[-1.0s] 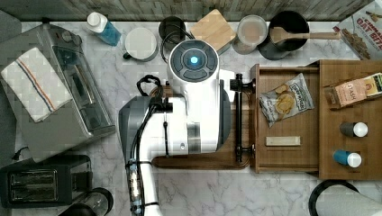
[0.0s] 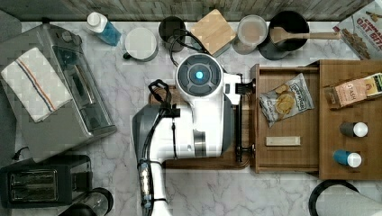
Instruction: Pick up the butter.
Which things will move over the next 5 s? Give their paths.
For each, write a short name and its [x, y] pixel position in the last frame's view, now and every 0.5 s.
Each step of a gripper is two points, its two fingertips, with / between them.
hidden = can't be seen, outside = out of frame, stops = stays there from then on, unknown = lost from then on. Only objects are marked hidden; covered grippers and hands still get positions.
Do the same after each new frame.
stick of butter: [283, 141] hidden hidden hidden hidden hidden hidden hidden hidden hidden [299, 143]
gripper: [202, 98]/[198, 94] [236, 108]/[231, 103] [288, 126]/[276, 104] [304, 134]/[299, 105] [298, 135]/[295, 108] [291, 148]/[290, 122] [284, 154]/[283, 130] [287, 146]/[287, 127] [288, 139]/[289, 133] [290, 147]/[289, 142] [303, 146]/[302, 140]

